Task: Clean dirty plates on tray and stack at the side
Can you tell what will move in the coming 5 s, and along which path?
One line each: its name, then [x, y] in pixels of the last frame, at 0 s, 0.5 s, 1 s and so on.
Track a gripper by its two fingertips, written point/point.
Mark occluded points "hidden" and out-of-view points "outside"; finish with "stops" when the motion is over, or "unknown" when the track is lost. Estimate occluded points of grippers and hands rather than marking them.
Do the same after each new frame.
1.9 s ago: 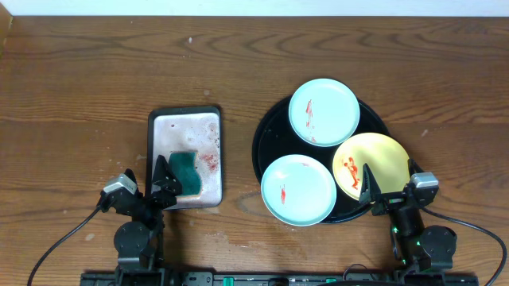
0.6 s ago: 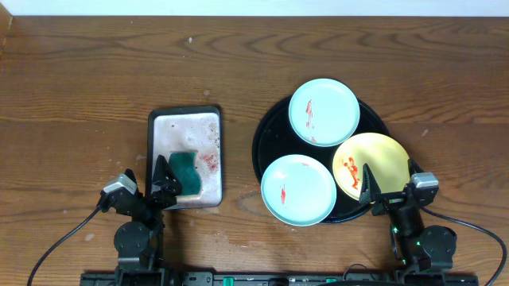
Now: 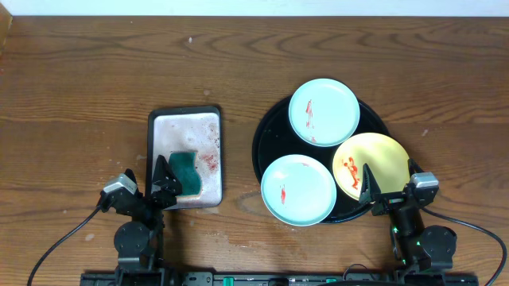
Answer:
mint plate with small stain: [298, 190] [298, 190] [298, 190] [298, 190] [298, 190] [298, 190] [298, 190] [298, 188] [298, 177] [297, 172] [290, 178]
yellow plate: [371, 168] [371, 168] [371, 168] [371, 168] [371, 168] [371, 168] [371, 168] [371, 168] [370, 168] [369, 168] [362, 171]
robot's left gripper: [129, 171]/[159, 158] [129, 171]/[159, 158] [129, 171]/[159, 158] [129, 171]/[159, 158] [133, 170]/[159, 156] [117, 152]/[152, 136] [129, 156]/[166, 138] [136, 159]/[172, 141] [138, 158]/[174, 141] [140, 162]/[176, 144] [150, 167]/[185, 151]
robot's right gripper: [367, 165]/[408, 161] [367, 165]/[408, 161] [367, 165]/[408, 161] [367, 165]/[408, 161] [372, 160]/[413, 156] [384, 129]/[431, 121] [346, 110]/[380, 115] [316, 193]/[337, 195] [325, 196]/[325, 196] [336, 165]/[336, 165] [328, 176]/[328, 176]

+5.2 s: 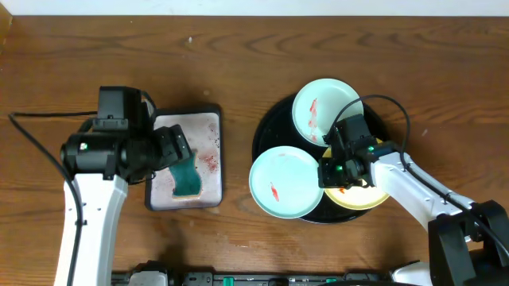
green sponge: [185, 173] [185, 173] [185, 173] [185, 173] [185, 173] [185, 174] [185, 174] [185, 170] [198, 166] [256, 140] [295, 164]
mint plate with small stain: [286, 182] [279, 178] [272, 181] [292, 171] [303, 168] [304, 166] [305, 163] stops
mint plate with long stain: [328, 112] [328, 112] [328, 112] [328, 107] [326, 104] [327, 101] [329, 98] [329, 98] [330, 98] [332, 98] [336, 99]
yellow plate: [357, 174] [352, 182] [351, 182] [371, 165] [379, 154] [380, 150] [382, 149] [382, 149] [382, 150] [382, 151] [381, 155]
robot's left gripper: [151, 161]/[186, 147] [150, 158]/[185, 144] [150, 158]/[185, 144] [150, 158]/[186, 144] [151, 163]/[186, 149] [165, 179]/[190, 169] [182, 173]/[184, 173] [172, 173]/[190, 166] [184, 175]/[186, 175] [261, 139]/[263, 139] [301, 174]/[303, 174]
robot's right gripper: [321, 179]/[321, 179] [313, 170]/[313, 170] [306, 174]/[306, 174] [330, 170]/[330, 170] [338, 165]/[338, 165] [340, 160]/[340, 160] [340, 160]/[340, 160] stops

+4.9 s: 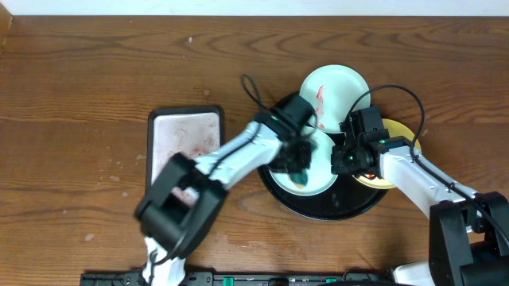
green sponge: [298, 165] [282, 159] [300, 153] [311, 172] [278, 160] [306, 156] [290, 150] [274, 143] [258, 137] [231, 155] [203, 174]
mint plate with small stain: [304, 161] [301, 161] [299, 165] [300, 170] [299, 168] [301, 166] [301, 168] [300, 169] [299, 171] [307, 162] [314, 153]
mint plate with long stain: [335, 98] [339, 102] [340, 102] [340, 102] [343, 103] [352, 104] stops
yellow plate: [382, 153] [379, 160] [379, 162] [379, 162] [377, 165] [380, 168] [379, 170] stops
robot's left gripper: [298, 167]/[300, 167] [271, 163]/[273, 163] [306, 157]/[311, 157] [310, 177]/[313, 177] [271, 163]/[273, 164] [303, 159]/[308, 159] [307, 172]/[310, 172] [268, 167]/[271, 167] [245, 135]/[249, 135] [182, 147]/[186, 146] [171, 152]/[194, 144]
robot's right gripper: [337, 163]/[337, 163] [335, 166]/[335, 166] [334, 167]/[334, 167] [335, 168]/[335, 168] [334, 168]/[334, 168] [335, 168]/[335, 168] [337, 168]/[337, 168] [334, 169]/[334, 169] [334, 169]/[334, 169] [338, 165]/[338, 165] [349, 143]/[349, 143]

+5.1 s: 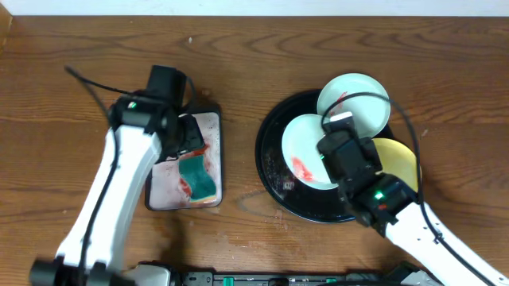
mint plate with small stain: [316, 152] [313, 148] [309, 148] [308, 148] [309, 148] [310, 148] [312, 149] [317, 149] [347, 144] [443, 126] [451, 143]
robot's left gripper: [167, 150]/[193, 141] [157, 151]/[191, 138] stops
robot's right gripper: [349, 140]/[349, 140] [340, 138]/[340, 138] [333, 137]/[333, 137] [333, 137]/[333, 137] [333, 137]/[333, 137] [333, 137]/[333, 137] [330, 140]/[330, 140] [332, 142]/[332, 142] [379, 135]/[379, 135] [485, 155]/[485, 155] [469, 155]/[477, 171]

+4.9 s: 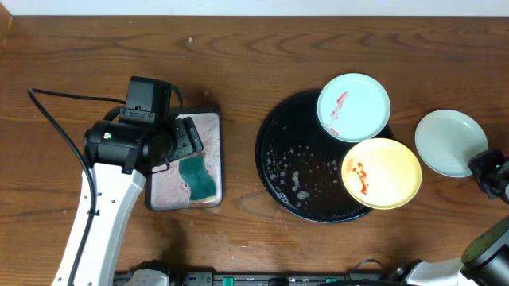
green sponge: [197, 178] [197, 178] [197, 178] [197, 178] [197, 178] [197, 178] [197, 178] [199, 176] [200, 169] [200, 174] [208, 149]
yellow plate: [382, 173] [382, 173] [382, 173] [375, 170] [337, 175] [328, 180] stops
robot's left gripper: [156, 151]/[192, 138] [156, 151]/[192, 138] [156, 151]/[192, 138] [156, 151]/[192, 138] [156, 151]/[192, 138] [156, 152]/[196, 137] [179, 173]/[199, 164] [197, 177]/[199, 176] [188, 167]/[206, 160] [198, 178]/[200, 177] [206, 150]/[208, 149]
robot's right gripper: [475, 162]/[480, 171] [434, 154]/[446, 165] [415, 179]/[426, 185] [410, 179]/[410, 179] [368, 187]/[368, 187] [365, 165]/[375, 167] [371, 158]/[384, 158] [371, 159]/[383, 159] [372, 162]/[384, 163] [371, 163]/[382, 166] [360, 169]/[371, 172]

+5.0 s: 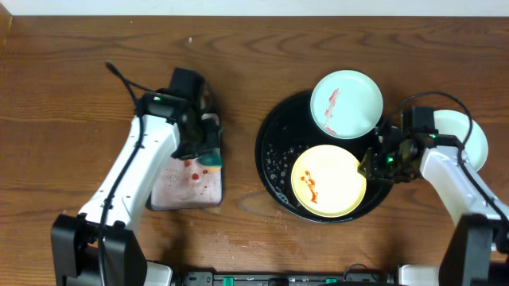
green sponge: [208, 149] [289, 153] [299, 170] [304, 168] [313, 171] [318, 174] [306, 151] [325, 166] [303, 165] [299, 154] [305, 146]
mint plate with long stain: [347, 104] [350, 105] [356, 107] [360, 110] [361, 111] [360, 111] [363, 111] [362, 111] [362, 110] [365, 113] [369, 116]
yellow plate: [328, 180] [325, 178] [321, 175] [315, 172] [313, 171] [314, 171] [313, 168] [314, 169] [314, 169] [311, 166] [309, 163]
robot's left gripper: [206, 150]/[208, 149] [283, 156]/[285, 156] [311, 181]/[313, 181] [283, 168]/[285, 168] [326, 177]/[328, 177] [290, 175]/[292, 175] [288, 152]/[290, 152] [324, 164]/[326, 164] [302, 172]/[303, 172] [276, 150]/[278, 150] [288, 147]/[290, 147]
robot's right gripper: [360, 169]/[371, 172] [357, 173]/[357, 173] [352, 174]/[352, 174] [346, 176]/[346, 176] stops

